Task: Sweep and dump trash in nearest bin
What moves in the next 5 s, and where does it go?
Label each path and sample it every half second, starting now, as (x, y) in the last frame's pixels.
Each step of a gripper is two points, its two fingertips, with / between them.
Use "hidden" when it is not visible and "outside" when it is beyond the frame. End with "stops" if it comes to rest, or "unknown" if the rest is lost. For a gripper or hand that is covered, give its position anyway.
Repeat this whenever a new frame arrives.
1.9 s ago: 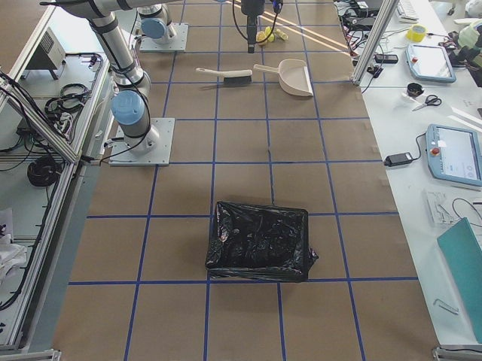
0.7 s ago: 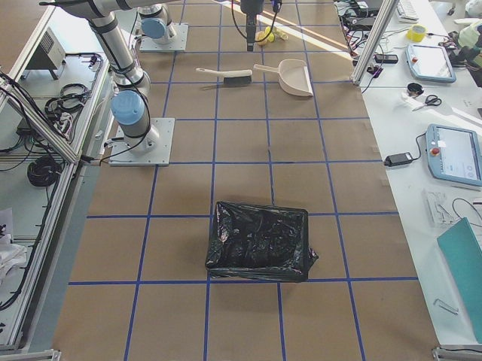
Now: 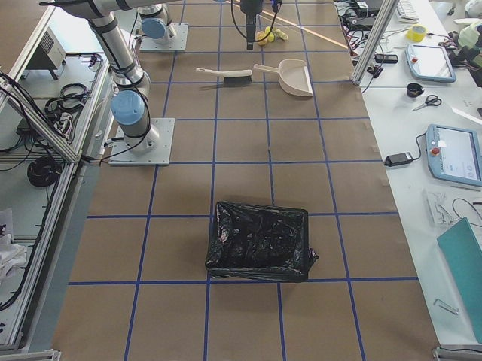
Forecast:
robot's left gripper: outside outside outside/(266, 3) (285, 3)/(286, 13) (290, 20)/(292, 30) (282, 35)/(284, 46) (276, 48)/(277, 58) (272, 55)/(271, 66) (268, 61)/(267, 71) (266, 66)/(264, 75) (265, 70)/(264, 74)
robot's right gripper: (250, 35)/(250, 49) (249, 35)/(249, 49) (240, 37)/(241, 52) (225, 41)/(226, 55) (211, 58)/(213, 70) (205, 68)/(208, 79) (204, 70)/(207, 79) stops

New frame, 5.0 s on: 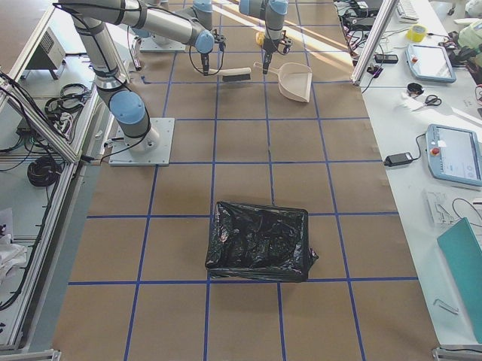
beige hand brush: (229, 73) (229, 73) (229, 73) (231, 73) (233, 72) (237, 70) (243, 62) (249, 54) (254, 46) (258, 39) (258, 36)
beige dustpan: (292, 80) (298, 62) (303, 44) (297, 29) (287, 14) (277, 5) (269, 5) (269, 8) (273, 14) (276, 18) (276, 20)
robot's left gripper: (265, 70)/(264, 74) (269, 58)/(268, 62) (279, 32)/(278, 35) (280, 11)/(277, 15) outside outside outside outside outside (274, 2)/(269, 2) (274, 4)/(269, 4)
robot's right gripper: (205, 73)/(205, 76) (205, 73)/(205, 76) (205, 73)/(205, 76) (205, 73)/(205, 76) (207, 72)/(207, 75) (214, 66)/(213, 69) (222, 54)/(220, 57) (231, 43)/(229, 45) (235, 35)/(233, 37) (238, 33)/(236, 35) (236, 31)/(235, 34)

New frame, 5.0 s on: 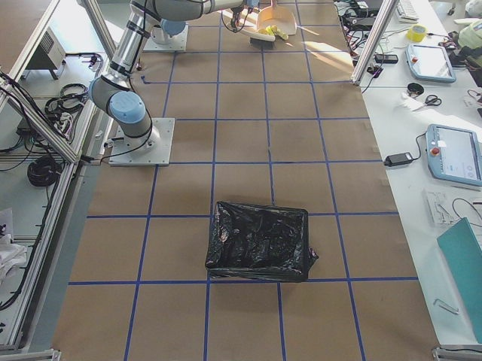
beige hand brush: (258, 37) (263, 31) (267, 24) (267, 21) (267, 28) (268, 31) (270, 33) (272, 35) (273, 35) (274, 26) (275, 23)
orange-brown lump: (262, 32) (264, 26) (266, 22) hidden (269, 20) (269, 20) (269, 21) (270, 20) stops
yellow sponge piece: (270, 31) (276, 26) (280, 22) (281, 20) (282, 20) (282, 20) (282, 20) (282, 19) (283, 17) stops
pale curved bread piece: (280, 34) (280, 33) (279, 32) (281, 31) (286, 30) (289, 32) (291, 34) (292, 36) (292, 36) (296, 30) (294, 30)
robot's right gripper: (236, 31)/(235, 34) (238, 27)/(238, 30) (242, 23)/(243, 27) (241, 16)/(241, 19) (244, 21)/(242, 24) (244, 22)/(243, 25) (245, 24)/(244, 27) (249, 30)/(248, 33) (250, 31)/(250, 34) (251, 28)/(252, 31) (252, 24)/(253, 27)

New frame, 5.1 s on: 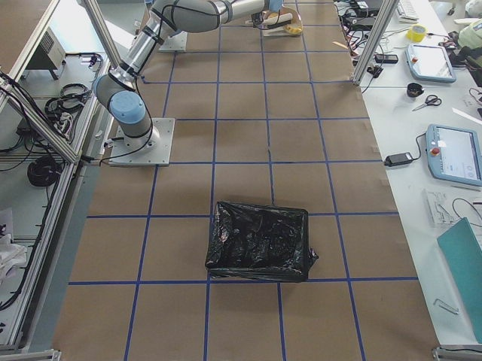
beige hand brush: (275, 23) (266, 33) (256, 43) (245, 55) (235, 67) (231, 72) (232, 72) (232, 73) stops
beige dustpan: (283, 20) (284, 14) (285, 10) hidden hidden hidden hidden hidden hidden hidden hidden
pale curved bread piece: (294, 30) (295, 21) (295, 16) hidden hidden hidden hidden hidden hidden hidden hidden
robot's left gripper: (280, 5)/(275, 5) (281, 3)/(276, 4) outside outside outside outside outside outside outside outside outside
robot's right gripper: (251, 22)/(252, 26) (246, 23)/(246, 26) (232, 39)/(231, 41) (213, 60)/(213, 63) (207, 65)/(206, 68) (207, 66)/(206, 69) (207, 67)/(207, 70) (209, 68)/(208, 71) stops

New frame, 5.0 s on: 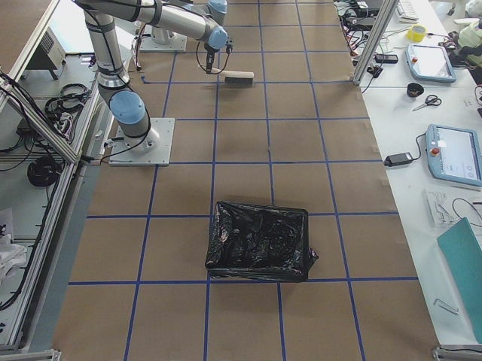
beige dustpan: hidden hidden hidden hidden hidden hidden hidden (327, 36) (319, 51) (311, 66) (308, 69)
robot's left gripper: outside outside outside outside outside outside (304, 9)/(303, 13) (299, 32)/(299, 34) (291, 50)/(291, 53) (287, 55)/(286, 59) (284, 57)/(284, 61)
robot's right gripper: (208, 71)/(208, 74) (209, 68)/(208, 75) (221, 56)/(221, 65) (242, 28)/(244, 39) (260, 30)/(261, 43) stops

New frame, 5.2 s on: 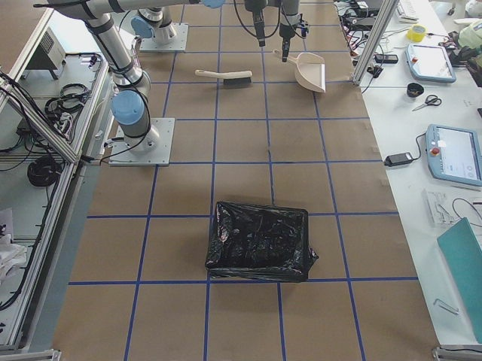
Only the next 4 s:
robot's left gripper: (283, 59)/(283, 63) (282, 61)/(282, 65) (280, 63)/(280, 67) (280, 56)/(280, 66) (287, 35)/(286, 46) (278, 0)/(280, 12) outside outside outside

